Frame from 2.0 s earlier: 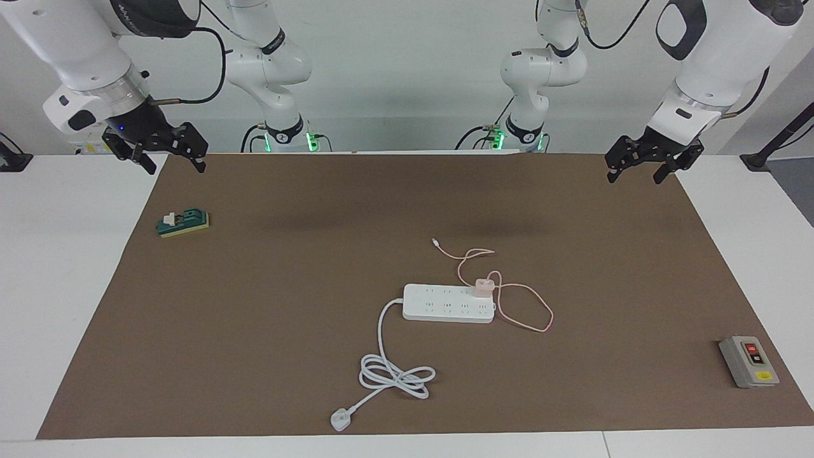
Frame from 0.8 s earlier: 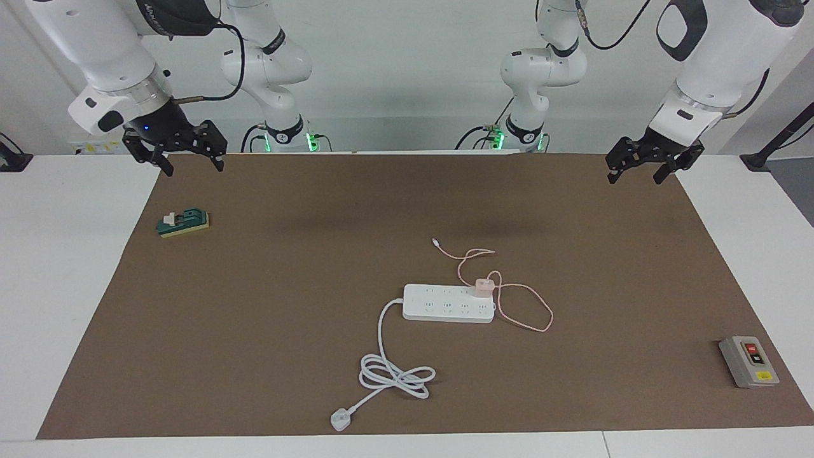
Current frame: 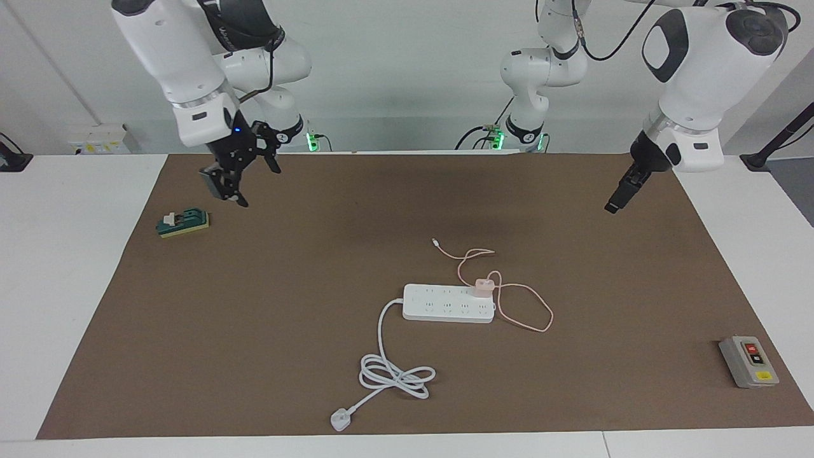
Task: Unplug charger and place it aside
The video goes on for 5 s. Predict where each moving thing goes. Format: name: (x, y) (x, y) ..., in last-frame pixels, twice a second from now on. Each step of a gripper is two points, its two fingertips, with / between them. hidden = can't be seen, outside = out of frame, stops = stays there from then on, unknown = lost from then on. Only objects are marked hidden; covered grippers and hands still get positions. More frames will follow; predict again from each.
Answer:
robot's left gripper: (613, 208)/(630, 183) (603, 237)/(602, 203) (578, 262)/(573, 227) (546, 293)/(541, 257) (516, 306)/(513, 269) (511, 306)/(507, 270) (499, 304)/(496, 268) (489, 299)/(487, 264) (489, 292)/(488, 258) (486, 296)/(485, 263) (487, 300)/(487, 267)
robot's right gripper: (245, 204)/(275, 173) (324, 248)/(338, 213) (383, 265)/(388, 229) (400, 295)/(398, 261) (409, 309)/(403, 275) (423, 313)/(416, 279) (423, 321)/(417, 287) (427, 323)/(420, 290) (432, 320)/(424, 287) stops

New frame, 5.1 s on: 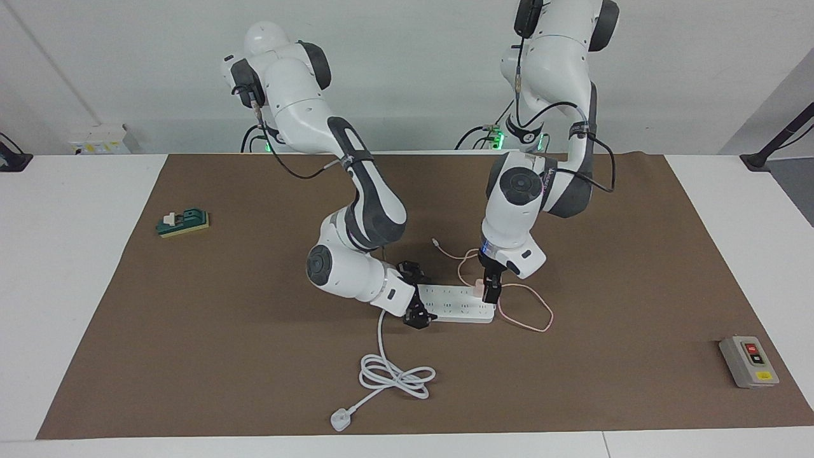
pink charger with cable: (485, 288) (485, 288) (485, 288) (485, 288) (485, 288) (485, 288) (496, 275) (504, 265) (525, 254) (560, 245) (594, 240)
robot's left gripper: (488, 300)/(487, 268) (489, 302)/(488, 270) (489, 302)/(488, 271) (488, 303)/(486, 274) (486, 296)/(486, 285) (486, 296)/(485, 285) (495, 286)/(495, 275) (509, 273)/(509, 262) (522, 262)/(527, 252) (569, 246)/(578, 238) (598, 243)/(609, 239)
robot's right gripper: (434, 317)/(428, 283) (435, 320)/(430, 287) (435, 319)/(430, 288) (435, 319)/(430, 288) (435, 319)/(430, 288) (435, 319)/(430, 288) (435, 319)/(430, 288) (435, 320)/(429, 287) (429, 319)/(423, 286) (406, 322)/(401, 287) (342, 319)/(342, 281)

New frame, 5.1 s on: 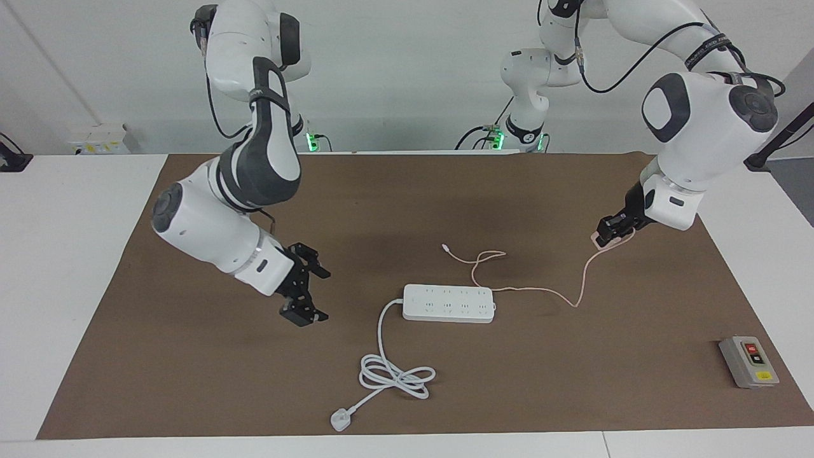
robot's left gripper: (602, 243)/(612, 239) (609, 238)/(618, 239) (603, 231)/(612, 234) (594, 231)/(601, 235) (587, 237)/(594, 241) (585, 235)/(598, 244) (602, 224)/(623, 238) (648, 197)/(676, 197) (665, 169)/(700, 158) (633, 172)/(672, 164) (620, 173)/(660, 167)
robot's right gripper: (325, 316)/(327, 278) (250, 276)/(270, 237) (200, 225)/(236, 192) (155, 170)/(202, 149) (148, 160)/(199, 151) (151, 170)/(198, 168) (155, 174)/(202, 173) (146, 172)/(194, 171) stops

